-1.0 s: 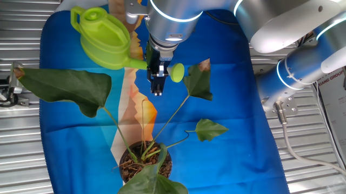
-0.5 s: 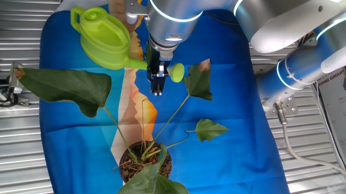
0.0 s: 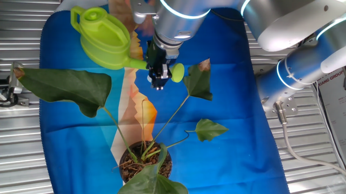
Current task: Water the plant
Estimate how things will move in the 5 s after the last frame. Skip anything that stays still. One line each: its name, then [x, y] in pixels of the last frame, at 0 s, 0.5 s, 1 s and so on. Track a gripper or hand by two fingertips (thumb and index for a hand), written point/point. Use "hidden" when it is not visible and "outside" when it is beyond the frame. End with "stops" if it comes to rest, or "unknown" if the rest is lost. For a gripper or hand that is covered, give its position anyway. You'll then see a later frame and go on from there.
human hand: [121, 26]/[131, 34] [123, 35]/[129, 45] [125, 31]/[130, 41] [119, 15]/[130, 22] outside outside outside outside outside outside outside
gripper: [155, 87]/[149, 67] [151, 81]/[149, 75] [151, 78]/[151, 78] [151, 78]/[151, 78] [148, 75]/[148, 75] [150, 69]/[150, 69] [149, 67]/[149, 67] [147, 65]/[147, 65] [145, 62]/[145, 62] [142, 59]/[142, 59] [140, 57]/[140, 57]

